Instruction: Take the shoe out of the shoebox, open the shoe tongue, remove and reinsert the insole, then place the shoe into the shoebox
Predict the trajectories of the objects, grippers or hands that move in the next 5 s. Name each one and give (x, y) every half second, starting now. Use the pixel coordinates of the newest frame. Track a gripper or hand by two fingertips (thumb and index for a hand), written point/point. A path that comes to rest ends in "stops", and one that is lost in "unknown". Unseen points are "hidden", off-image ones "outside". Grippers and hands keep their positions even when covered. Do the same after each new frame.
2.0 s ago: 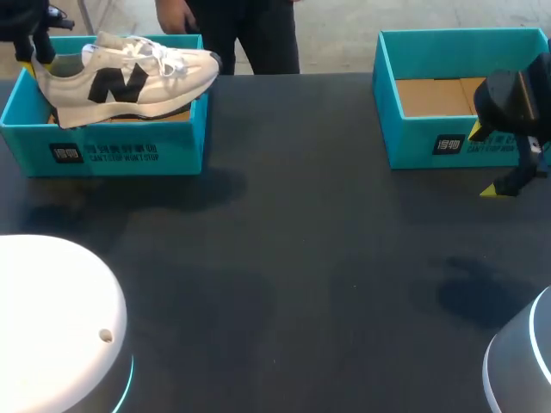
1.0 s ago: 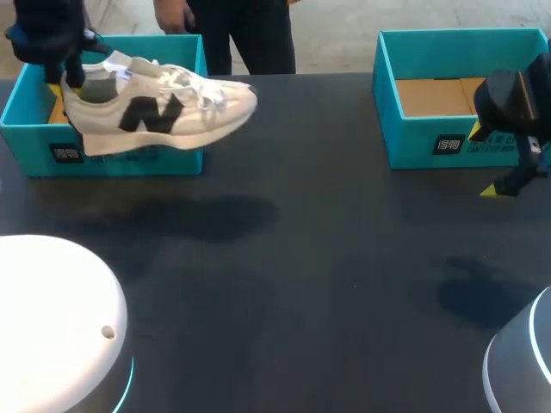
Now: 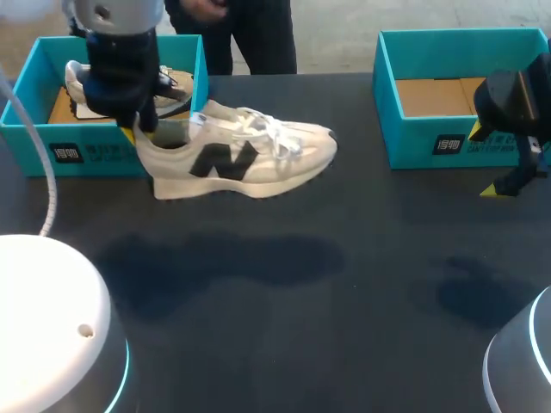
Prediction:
white sneaker with black N logo: (233, 152) (258, 178) (272, 202) (280, 222) (280, 236) (281, 244) (281, 244) (281, 244) (282, 246) (287, 252) (292, 258)
hand on the left: (226, 5)/(224, 16) (220, 1)/(211, 5) outside outside (206, 27)/(194, 41) (242, 35)/(231, 49) (253, 41)/(246, 53) (254, 48)/(249, 60) (254, 64)/(248, 78) (251, 141)/(241, 163) (249, 218)/(235, 248)
hand on the right: outside outside outside outside (328, 18)/(330, 25) (345, 40)/(346, 48) (352, 47)/(354, 54) (357, 48)/(359, 55) (353, 51)/(355, 58) (345, 46)/(347, 53) (336, 40)/(338, 48)
robot's left gripper: (146, 144)/(140, 143) (173, 168)/(168, 167) (192, 195)/(187, 194) (203, 214)/(198, 213) (204, 230)/(199, 229) (224, 227)/(199, 223) (226, 206)/(179, 203) (193, 208)/(143, 206) (153, 205)/(102, 205) (117, 208)/(63, 210) (108, 211)/(55, 212)

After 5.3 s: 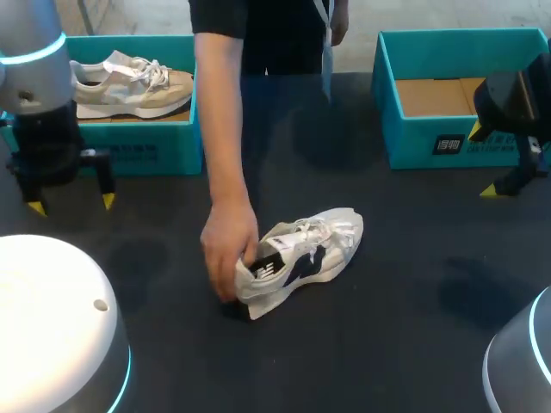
hand on the left: (248, 264)/(231, 299) (259, 167)/(249, 203) (269, 69)/(268, 107) (258, 57)/(254, 89) (246, 46)/(239, 71) (231, 36)/(224, 56) (211, 29)/(206, 47) (192, 22)/(188, 37) (184, 20)/(181, 33) stops
hand on the right: (331, 37)/(332, 45) (340, 40)/(340, 47) (348, 43)/(348, 50) (343, 41)/(344, 48) (339, 38)/(340, 46) (329, 33)/(331, 40) (312, 22)/(315, 29) (294, 11)/(298, 18) (286, 7)/(292, 14) stops
robot's left gripper: (104, 205)/(49, 212) (86, 205)/(33, 225) (81, 221)/(34, 251) (76, 227)/(34, 262) (74, 215)/(38, 253) (71, 221)/(50, 260) (85, 229)/(71, 272) (91, 233)/(82, 276) (100, 238)/(91, 282) (123, 247)/(116, 289) (128, 246)/(124, 287)

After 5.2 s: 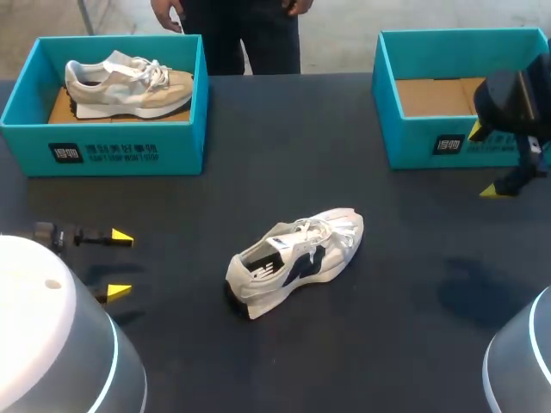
robot's left gripper: (132, 245)/(130, 286) (143, 252)/(148, 294) (163, 264)/(174, 305) (169, 268)/(184, 308) (182, 271)/(201, 308) (196, 274)/(219, 309) (213, 273)/(235, 307) (222, 270)/(247, 304) (231, 271)/(257, 303) (237, 268)/(263, 301) (241, 271)/(262, 298)

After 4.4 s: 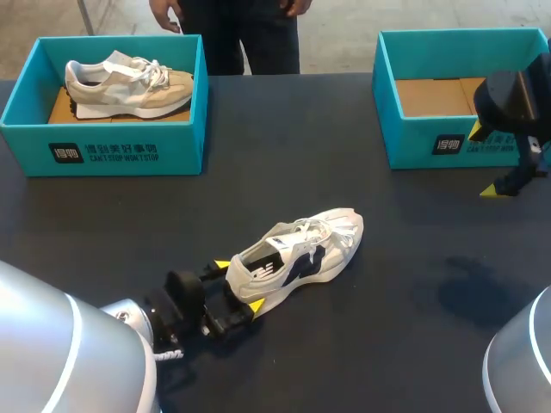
white sneaker with black N logo: (294, 262) (294, 261) (289, 259) (274, 255) (263, 253) (257, 254) stops
robot's left gripper: (236, 269)/(262, 301) (241, 272)/(262, 299) (234, 267)/(252, 295) (217, 258)/(232, 287) (209, 251)/(218, 282) (202, 248)/(206, 279) (199, 242)/(201, 274) stops
robot's right gripper: (486, 193)/(475, 144) (486, 193)/(475, 144) (486, 193)/(475, 144) (486, 193)/(475, 144) (486, 193)/(475, 144) (486, 193)/(475, 144) (486, 193)/(475, 144) (486, 193)/(475, 144) (486, 193)/(475, 144) (486, 190)/(479, 141) (447, 186)/(467, 144)

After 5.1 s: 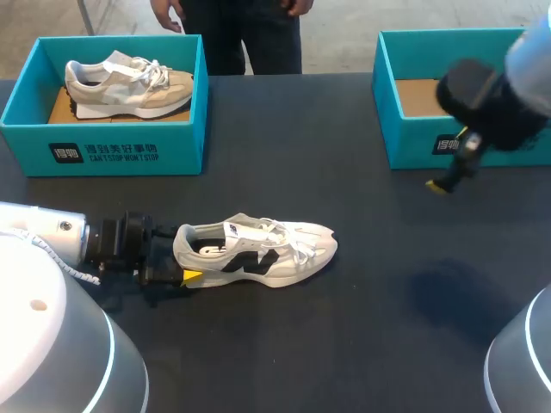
hand on the left: (183, 20)/(180, 32) (185, 20)/(183, 33) (185, 17)/(182, 29) (188, 10)/(184, 19) outside outside outside outside outside outside outside
robot's right gripper: (431, 187)/(457, 147) (360, 191)/(407, 169) (344, 181)/(393, 159) (324, 188)/(380, 185) (288, 190)/(342, 192) (251, 202)/(303, 201) (215, 208)/(267, 203) (204, 215)/(254, 205) (227, 229)/(272, 214) (240, 224)/(285, 212) (241, 223)/(287, 213)

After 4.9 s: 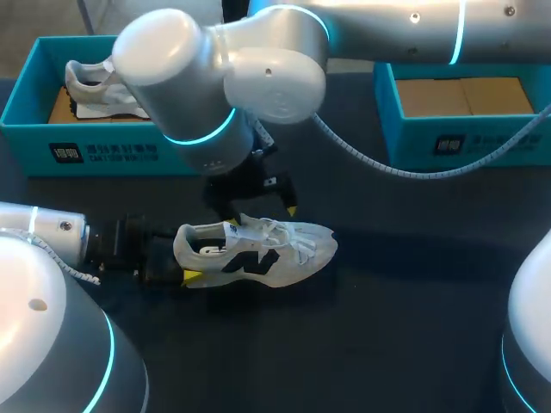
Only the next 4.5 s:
hand on the left: outside (231, 9)/(223, 19) (189, 15)/(187, 27) (201, 19)/(198, 32) (189, 22)/(185, 30) (185, 19)/(181, 27) stops
robot's right gripper: (242, 222)/(288, 212) (224, 223)/(271, 213) (222, 238)/(266, 227) (227, 243)/(268, 231) (236, 248)/(275, 233) (245, 241)/(284, 225) (264, 230)/(282, 222) (280, 220)/(281, 220) (312, 223)/(313, 222) (326, 229)/(339, 225)

